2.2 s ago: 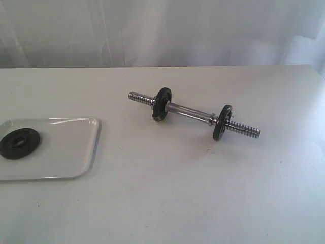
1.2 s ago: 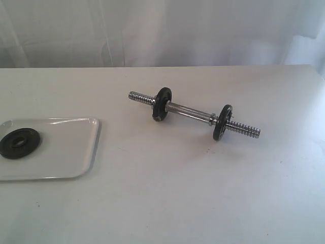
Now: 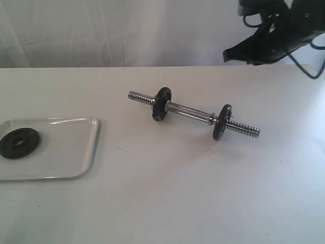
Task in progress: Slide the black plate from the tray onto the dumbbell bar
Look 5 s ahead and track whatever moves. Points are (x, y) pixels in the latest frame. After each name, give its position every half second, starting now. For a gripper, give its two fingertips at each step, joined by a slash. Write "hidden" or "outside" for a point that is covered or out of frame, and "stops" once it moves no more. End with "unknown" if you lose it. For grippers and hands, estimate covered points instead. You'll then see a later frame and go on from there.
chrome dumbbell bar with plates: (192, 114) (192, 114) (192, 114) (194, 115) (195, 117) (191, 119) (186, 121) (182, 121) (166, 121) (150, 121) (145, 121)
robot's right gripper: (247, 61)/(247, 61) (196, 99)/(218, 90) (188, 118)/(209, 106) (190, 127)/(206, 116) (193, 126)/(201, 121) (190, 125)/(202, 124) (180, 125)/(192, 127) (170, 107)/(197, 105) (207, 113)/(201, 88) (171, 124)/(148, 103) (155, 139)/(131, 121)

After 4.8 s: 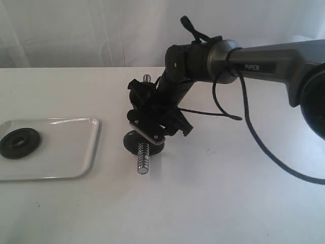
chrome dumbbell bar with plates: (145, 121) (145, 121) (147, 124) (158, 132) (162, 134) (162, 134) (163, 134) (164, 132) (169, 133) (173, 138) (173, 138)
robot's right gripper: (159, 135)/(136, 116) (154, 139)/(133, 123) (145, 138)/(136, 123) (143, 141)/(144, 129) (145, 142)/(146, 129) (145, 150)/(149, 123) (149, 147)/(152, 125) (148, 141)/(150, 130) (153, 141)/(156, 131) (155, 146)/(158, 135) (155, 146)/(158, 136)

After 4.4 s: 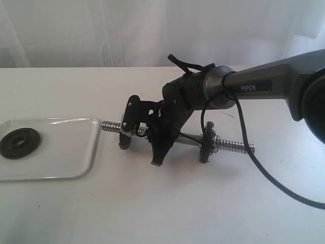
black weight plate: (19, 143) (19, 143) (19, 143) (19, 143) (19, 143) (19, 143) (19, 143) (19, 143) (20, 143) (21, 143) (29, 142)
robot's left gripper: outside outside outside outside outside outside outside/(38, 139) outside/(39, 143) (2, 145)/(41, 145) (2, 145)/(41, 146) (7, 143)/(44, 145)

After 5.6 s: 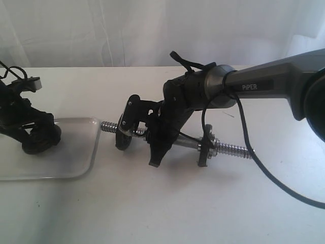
chrome dumbbell bar with plates: (173, 140) (173, 140) (173, 141) (171, 132) (169, 133) (169, 133) (170, 133) (170, 134) (171, 131) stops
black weight plate: (42, 139) (57, 121) (72, 106) (75, 100) (88, 102) (96, 98) (97, 99) (96, 103) (98, 99) stops
robot's left gripper: (27, 142)/(60, 140) (48, 128)/(73, 118) (66, 117)/(84, 100) (71, 112)/(86, 93) (86, 113)/(99, 92) (95, 111)/(105, 90) (98, 112)/(107, 92) (96, 116)/(107, 98) (98, 112)/(108, 92) (97, 112)/(109, 93) (96, 113)/(106, 93)
robot's right gripper: (153, 148)/(156, 138) (153, 149)/(157, 138) (153, 148)/(156, 137) (151, 136)/(155, 126) (148, 137)/(152, 127) (147, 138)/(152, 128) (148, 138)/(152, 128) (149, 139)/(153, 129) (149, 135)/(154, 125) stops

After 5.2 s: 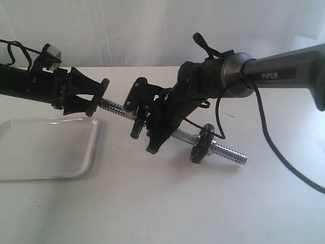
black weight plate: (97, 98) (90, 97) (95, 98) (101, 98) (104, 94) (105, 89) (109, 90) (112, 92) (111, 99) (114, 104) (117, 108)
robot's left gripper: (97, 111)/(107, 91) (91, 111)/(98, 89) (96, 112)/(103, 90) (104, 112)/(111, 90) (106, 108)/(113, 87) (107, 104)/(113, 83) (116, 100)/(123, 83) (116, 105)/(123, 91) (114, 112)/(122, 100) (117, 118)/(125, 110) (109, 111)/(118, 103)
robot's right gripper: (148, 136)/(153, 126) (148, 136)/(153, 126) (148, 136)/(153, 126) (148, 135)/(153, 126) (148, 130)/(153, 121) (147, 127)/(153, 118) (147, 125)/(153, 116) (148, 128)/(154, 120) (150, 135)/(156, 126) (143, 132)/(150, 123) (143, 131)/(149, 122)

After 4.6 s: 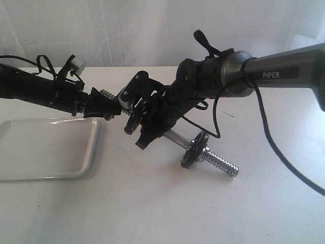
chrome dumbbell bar with plates: (166, 133) (165, 133) (168, 137) (168, 138) (167, 143) (165, 144) (162, 142) (155, 141) (150, 137) (152, 126) (154, 115)
black weight plate: (115, 105) (117, 109) (120, 118) (119, 120) (110, 132) (107, 138) (105, 139) (98, 139) (94, 136) (98, 125) (100, 113)
robot's left gripper: (116, 118)/(125, 110) (105, 111)/(114, 104) (81, 105)/(90, 100) (76, 115)/(77, 115) (65, 122)/(66, 122) (62, 114)/(63, 114) stops
robot's right gripper: (143, 131)/(150, 123) (142, 131)/(148, 123) (144, 138)/(150, 129) (144, 141)/(150, 132) (146, 152)/(149, 142) (143, 154)/(145, 143) (141, 153)/(142, 142) (129, 151)/(131, 140) (107, 125)/(121, 88) (123, 102)/(125, 97) (165, 85)/(165, 85)

